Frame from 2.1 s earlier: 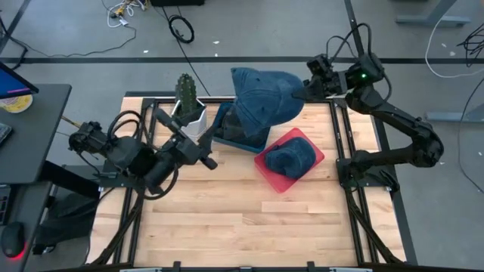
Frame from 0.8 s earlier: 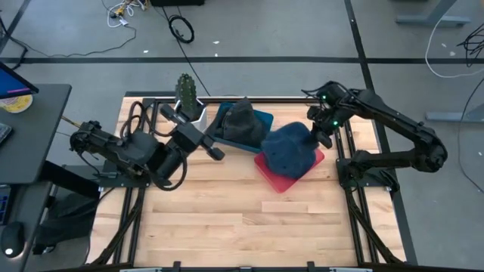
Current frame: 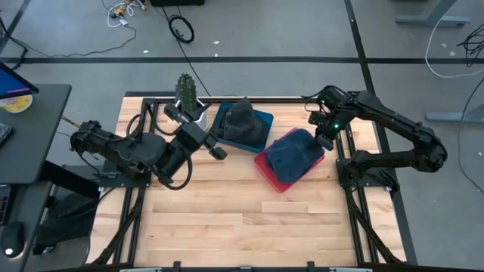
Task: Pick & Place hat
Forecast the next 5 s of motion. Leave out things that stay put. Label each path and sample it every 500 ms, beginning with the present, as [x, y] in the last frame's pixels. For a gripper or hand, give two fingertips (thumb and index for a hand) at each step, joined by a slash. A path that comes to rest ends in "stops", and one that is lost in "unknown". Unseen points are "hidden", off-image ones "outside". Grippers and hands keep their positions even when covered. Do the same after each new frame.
robot's right gripper: [309, 149]/[309, 149] [308, 152]/[308, 152] [299, 149]/[299, 148] [301, 150]/[301, 150] [299, 150]/[299, 150] [297, 149]/[297, 149] [294, 146]/[295, 145] [298, 143]/[304, 134] [301, 141]/[310, 131] [300, 145]/[306, 138] [320, 146]/[321, 145]

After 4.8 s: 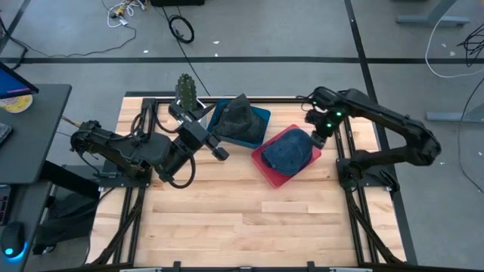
robot's left gripper: [217, 103]/[228, 113] [243, 119]/[248, 132] [258, 140]/[258, 140] [255, 151]/[255, 151] [222, 147]/[222, 147] [190, 143]/[190, 143] [171, 144]/[171, 145] [172, 149]/[172, 149] [179, 151]/[179, 151] [187, 154]/[187, 154] [189, 159]/[189, 159]
robot's right gripper: [311, 144]/[312, 143] [328, 145]/[328, 145] [331, 145]/[332, 144] stops

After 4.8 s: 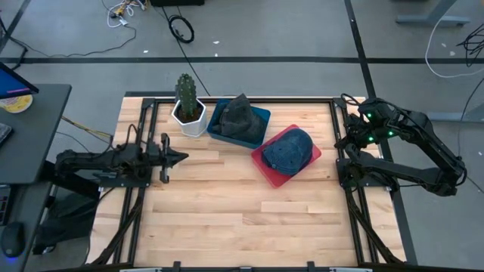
robot's right gripper: [335, 147]/[335, 146] [335, 147]/[335, 146] [338, 147]/[338, 146] [332, 139]/[332, 139] [319, 149]/[319, 149] [323, 165]/[323, 165] [332, 164]/[332, 164] [330, 168]/[330, 168] [318, 167]/[318, 167] [315, 165]/[315, 165] [305, 167]/[305, 167]

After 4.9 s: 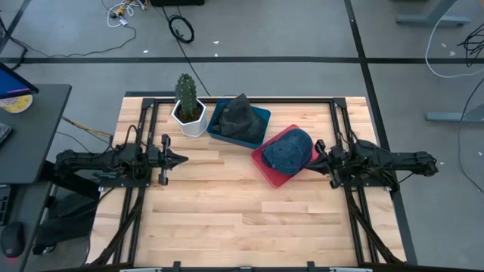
human hand: outside outside outside outside outside outside outside [0, 250]/[14, 236] [0, 242]/[6, 227] [0, 245]/[7, 232] [0, 245]/[8, 232]

